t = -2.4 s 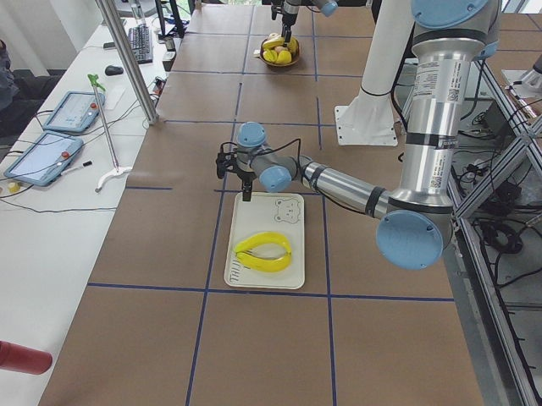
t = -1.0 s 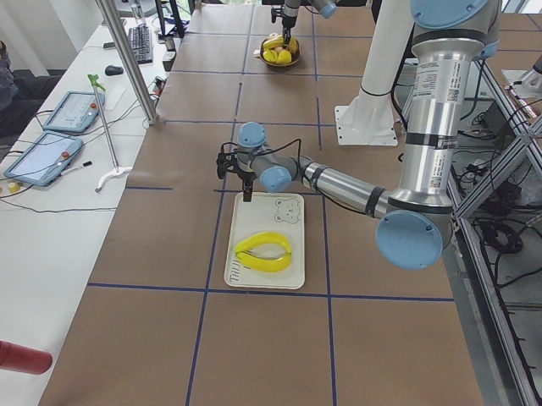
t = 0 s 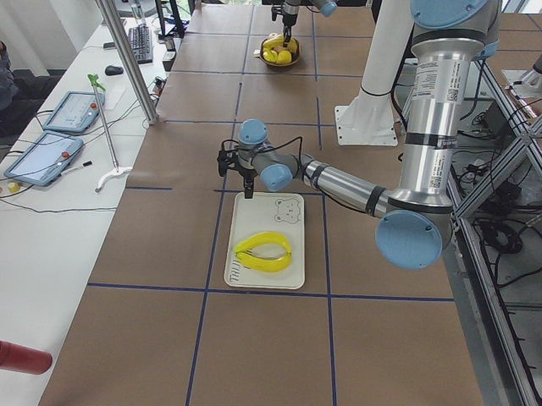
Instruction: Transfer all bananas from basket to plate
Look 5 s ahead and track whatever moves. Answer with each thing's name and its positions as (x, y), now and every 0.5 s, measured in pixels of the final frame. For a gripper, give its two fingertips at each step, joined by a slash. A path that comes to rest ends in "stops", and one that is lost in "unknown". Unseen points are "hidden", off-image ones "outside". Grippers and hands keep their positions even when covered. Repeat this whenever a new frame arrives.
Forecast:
spotted yellow banana: (276, 42) (272, 37) (269, 32) (262, 42) (258, 51) hidden hidden hidden (267, 84) stops
robot's left gripper: (247, 197)/(247, 176) (248, 196)/(248, 175) (248, 188)/(247, 168) (248, 155)/(246, 135) (254, 119)/(251, 98) (258, 97)/(254, 75) (262, 88)/(256, 67) (262, 90)/(256, 71) (261, 91)/(256, 76) (260, 90)/(257, 79) (260, 89)/(257, 81)
robot's right gripper: (284, 48)/(284, 44) (285, 37)/(284, 34) (278, 34)/(277, 33) (268, 46)/(267, 44) (267, 61)/(266, 60) (269, 72)/(267, 71) (272, 84)/(271, 85) (275, 87)/(273, 88) stops

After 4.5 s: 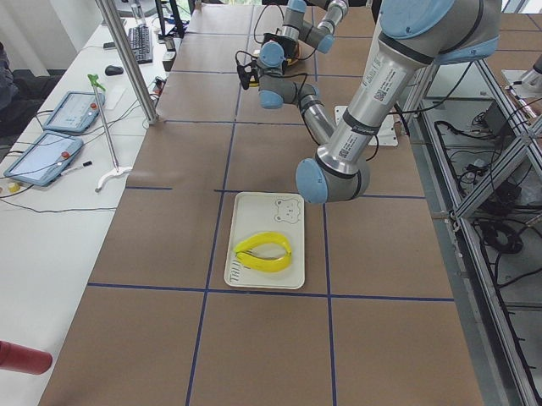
spotted yellow banana: (267, 84) (267, 84) (263, 93) (259, 103) (256, 118) (257, 142) (257, 168) (257, 196) (256, 219) (252, 225) (251, 228)
robot's left gripper: (260, 90)/(257, 79) (260, 89)/(257, 81) (259, 90)/(257, 82) (256, 101)/(253, 93) (243, 122)/(239, 116) (242, 147)/(238, 141) (253, 182)/(249, 176) (252, 210)/(248, 204) (241, 230)/(236, 224) (237, 237)/(231, 229) (238, 225)/(227, 206)
robot's right gripper: (275, 87)/(274, 88) (275, 87)/(274, 88) (277, 83)/(274, 86) (275, 82)/(273, 84) (275, 72)/(275, 71) (272, 65)/(274, 59) (268, 58)/(270, 49) stops

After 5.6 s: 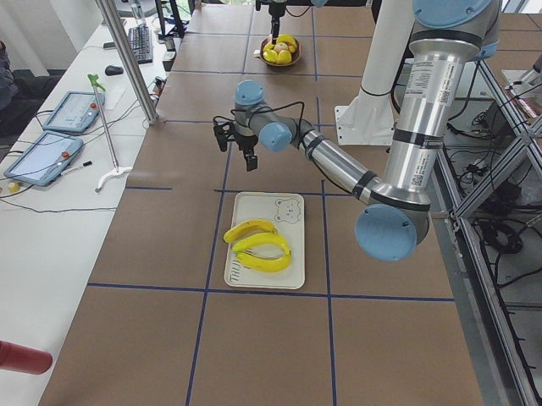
bright yellow banana: (283, 41) (283, 41) (283, 41) (283, 41) (283, 41) (282, 41) (281, 41) (280, 41) (272, 30) (264, 30) (256, 49)
robot's left gripper: (249, 170)/(242, 151) (258, 158)/(253, 139) (260, 157)/(255, 139) (260, 157)/(255, 139) (260, 157)/(255, 139) (261, 157)/(256, 138) (262, 155)/(256, 137) (264, 154)/(258, 136) (265, 154)/(259, 136) (263, 143)/(259, 124) (259, 123)/(256, 104)
robot's right gripper: (273, 44)/(273, 35) (282, 38)/(279, 29) (283, 37)/(280, 31) (284, 37)/(281, 33) (283, 38)/(281, 35) (285, 42)/(283, 39) (285, 44)/(284, 42) (285, 42)/(284, 41) (280, 30)/(279, 28) (267, 28)/(265, 27) (255, 43)/(253, 43)

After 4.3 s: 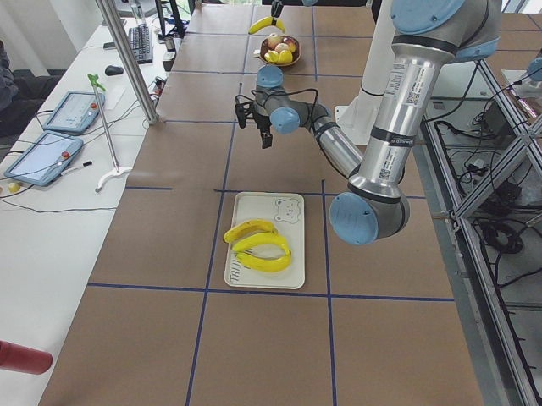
bright yellow banana: (267, 24) (259, 42) (251, 60) (249, 72) (254, 78) (258, 84) (259, 84) (259, 85) (259, 86) (258, 88) (255, 98)
robot's left gripper: (264, 148)/(259, 129) (260, 131)/(257, 112) (258, 110)/(253, 90) (253, 93)/(243, 74) (249, 87)/(238, 70) (249, 93)/(239, 77) (250, 94)/(240, 79) (249, 93)/(241, 81) (247, 91)/(243, 84) (247, 92)/(242, 85) (247, 98)/(243, 90)
robot's right gripper: (273, 26)/(271, 25) (259, 36)/(257, 35) (253, 58)/(251, 58) (257, 76)/(255, 75) (262, 84)/(261, 83) (264, 84)/(263, 84) (265, 85)/(264, 84) (266, 86)/(264, 85) (266, 86)/(265, 86) (267, 84)/(266, 84) (269, 81)/(268, 81)

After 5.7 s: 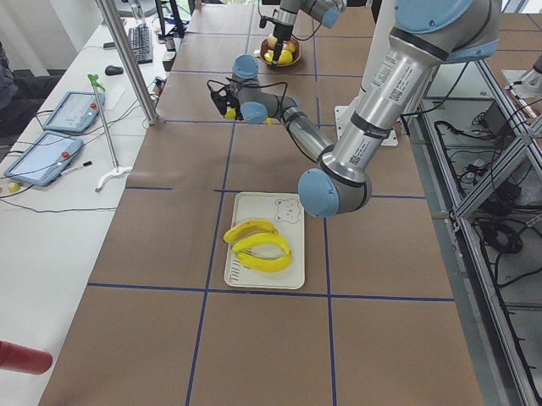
bright yellow banana: (249, 115) (259, 140) (269, 164) (262, 186) (257, 200) (253, 210) (249, 218) (249, 218) (249, 218) hidden hidden
robot's left gripper: (237, 119)/(233, 112) (245, 137)/(242, 130) (257, 171)/(253, 165) (251, 193)/(246, 188) (243, 216)/(238, 210) (232, 226)/(227, 218) (232, 219)/(222, 200) (224, 217)/(221, 195) (210, 240)/(218, 217) (219, 273)/(232, 247) (238, 298)/(247, 268)
robot's right gripper: (272, 69)/(273, 64) (266, 56)/(266, 47) (264, 37)/(262, 28) (267, 19)/(262, 10) (269, 13)/(264, 5) (270, 13)/(265, 5) (270, 13)/(265, 5) (271, 11)/(266, 3) (274, 3)/outside outside outside

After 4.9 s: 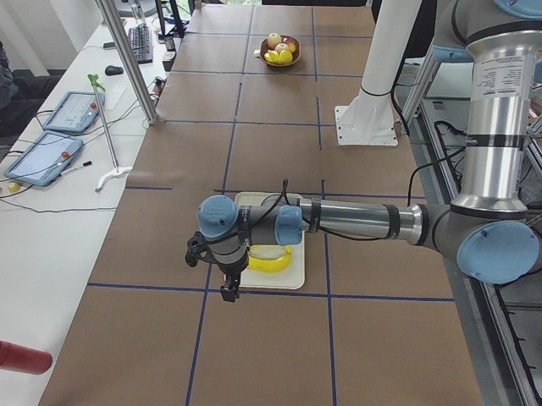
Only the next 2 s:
robot's left gripper: (236, 296)/(245, 266) (238, 298)/(246, 268) (245, 302)/(253, 272) (250, 304)/(258, 274) (250, 303)/(258, 273)

